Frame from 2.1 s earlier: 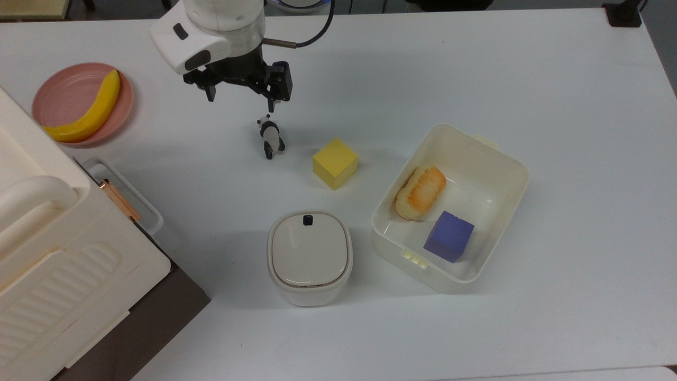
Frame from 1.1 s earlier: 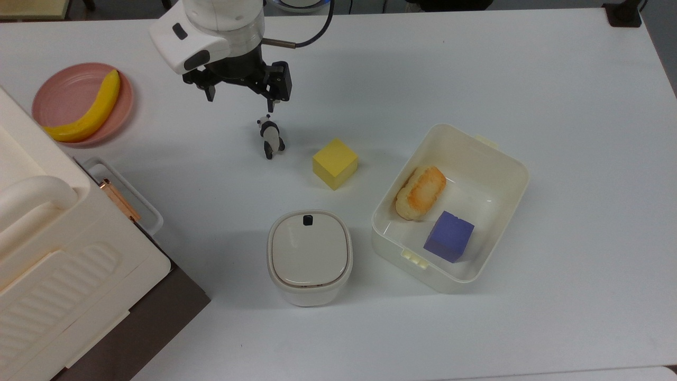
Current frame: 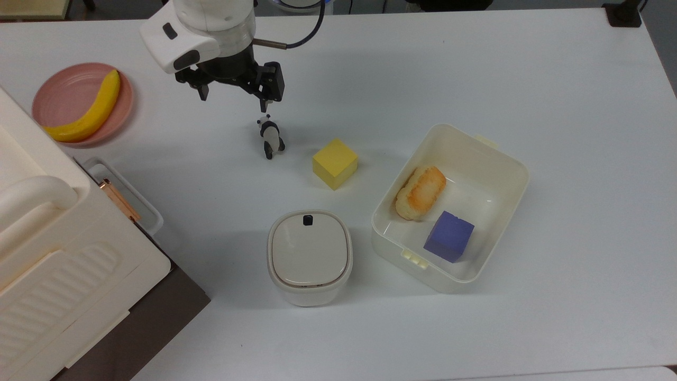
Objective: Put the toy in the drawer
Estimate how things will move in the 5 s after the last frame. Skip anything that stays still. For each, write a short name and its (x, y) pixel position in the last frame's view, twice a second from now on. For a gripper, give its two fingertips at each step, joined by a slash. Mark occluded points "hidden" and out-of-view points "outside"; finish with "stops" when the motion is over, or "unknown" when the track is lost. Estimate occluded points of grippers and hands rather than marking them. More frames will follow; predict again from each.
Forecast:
gripper: (208, 97)/(263, 107) (207, 98)/(261, 108) (206, 97)/(260, 108) (203, 94)/(258, 105) (206, 6)/(267, 17) (276, 30)/(334, 33) (264, 40)/(321, 43) (262, 40)/(319, 43) (260, 36)/(319, 39) (266, 38)/(324, 40) (265, 44)/(322, 45)

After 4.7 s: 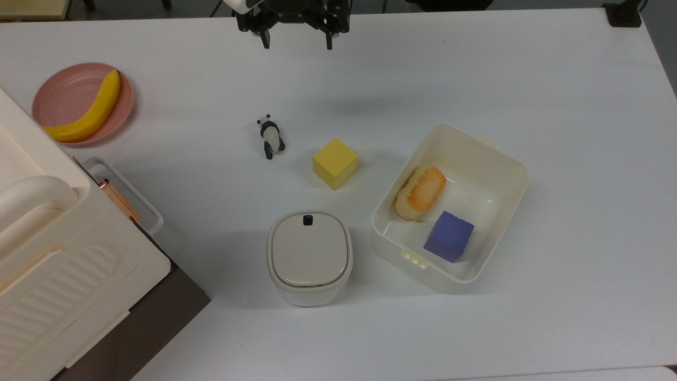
gripper: (271, 44)/(328, 44) (233, 39)/(289, 42) (221, 24)/(278, 27) (230, 29)/(286, 31) (231, 31)/(287, 34) (256, 20)/(313, 20) (261, 25)/(318, 23) (234, 52)/(291, 53) (223, 62)/(280, 64) (213, 66)/(270, 70) (210, 66)/(267, 71)

